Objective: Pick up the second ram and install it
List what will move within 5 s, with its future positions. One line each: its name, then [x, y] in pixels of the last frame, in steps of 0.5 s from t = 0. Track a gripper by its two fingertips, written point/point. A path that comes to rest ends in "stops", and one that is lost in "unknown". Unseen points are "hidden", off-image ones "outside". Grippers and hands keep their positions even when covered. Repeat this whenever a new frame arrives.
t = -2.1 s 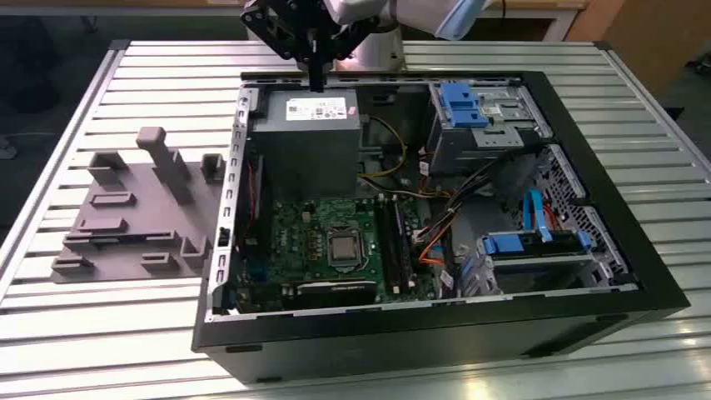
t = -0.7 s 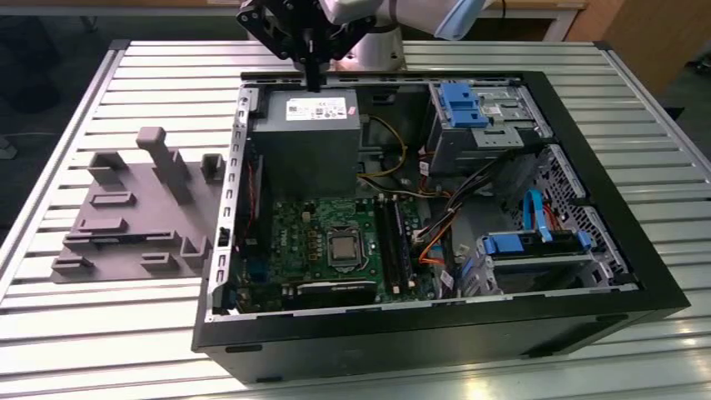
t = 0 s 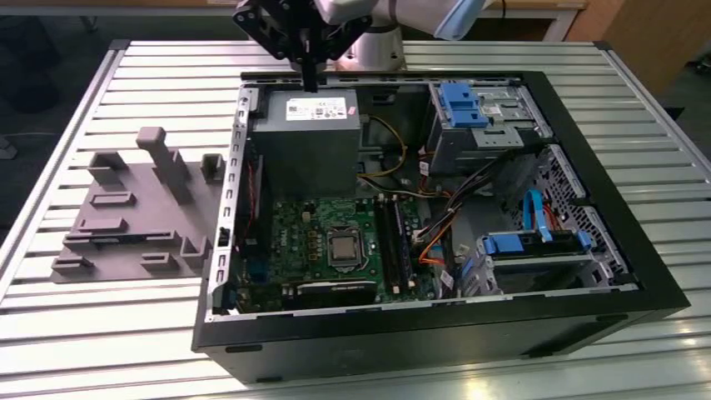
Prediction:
gripper: [314, 96]/[313, 96] [312, 97]/[311, 97] [310, 97]/[309, 97] [308, 97]/[307, 97] [307, 97]/[306, 97] [300, 97]/[299, 97] [297, 97]/[297, 97] stops

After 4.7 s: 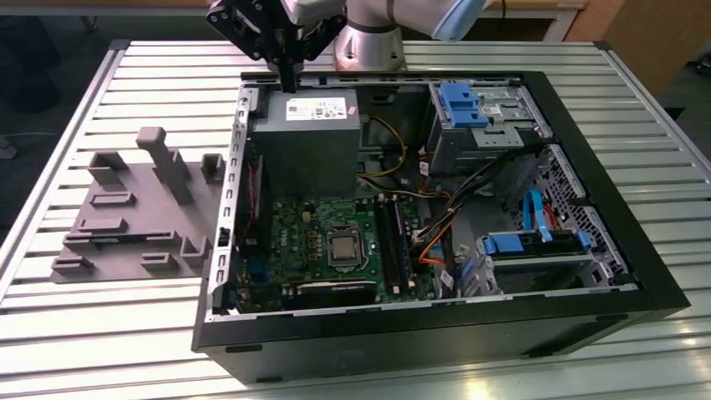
gripper: [293, 97]/[293, 97] [289, 97]/[289, 97] [284, 97]/[283, 97] [280, 98]/[279, 98] [277, 98]/[277, 98] [275, 98]/[275, 98] [274, 98]/[274, 98] [273, 98]/[272, 98] stops

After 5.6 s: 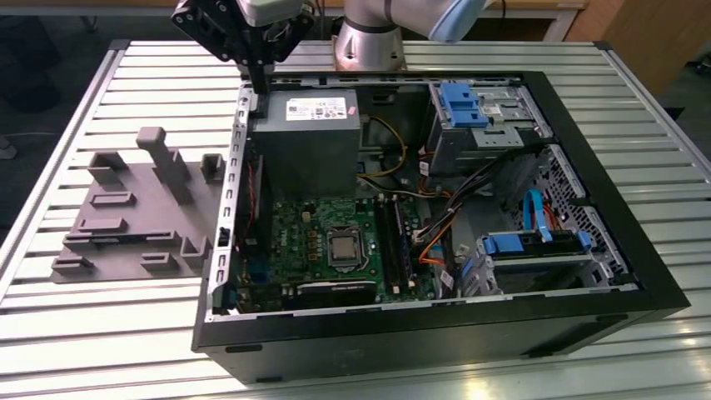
gripper: [266, 99]/[265, 99] [265, 99]/[264, 99] [263, 99]/[263, 99] [262, 99]/[261, 99] [260, 99]/[260, 99] [259, 99]/[259, 99] [258, 100]/[257, 100] [256, 100]/[256, 100] [255, 100]/[254, 100] stops

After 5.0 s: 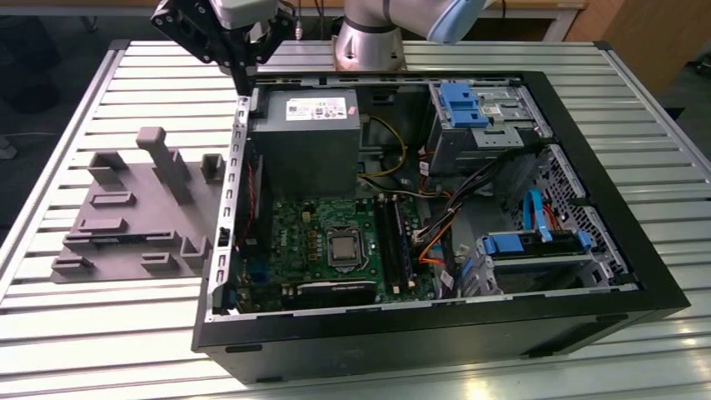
gripper: [250, 100]/[249, 100] [247, 100]/[247, 100] [245, 100]/[245, 100] [243, 101]/[243, 101] [240, 101]/[239, 101] [236, 101]/[236, 101] [232, 101]/[232, 101] [228, 101]/[228, 101] [223, 101]/[222, 101] [216, 102]/[215, 102] [208, 102]/[208, 102]

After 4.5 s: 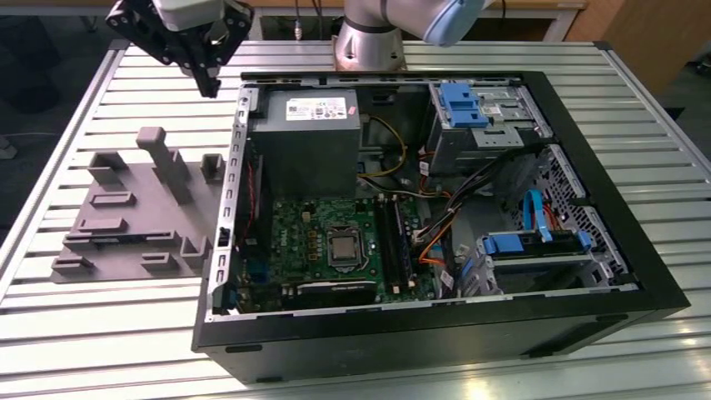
gripper: [216, 102]/[215, 102] [208, 102]/[208, 102] [202, 102]/[201, 102] [196, 103]/[195, 103] [191, 103]/[190, 103] [187, 103]/[187, 103] [186, 103]/[186, 103] [185, 103]/[185, 103] [181, 103]/[181, 103] [175, 103]/[174, 103] [167, 104]/[167, 104]

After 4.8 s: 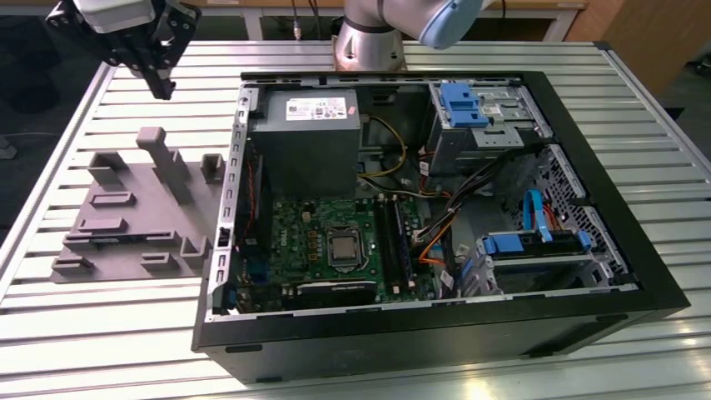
gripper: [170, 103]/[170, 103] [162, 104]/[162, 104] [155, 104]/[154, 104] [154, 104]/[153, 104] [154, 104]/[153, 104] [147, 104]/[146, 104] [133, 105]/[133, 105] [120, 111]/[119, 111] [109, 117]/[108, 117] [100, 119]/[99, 119] [87, 122]/[86, 122]

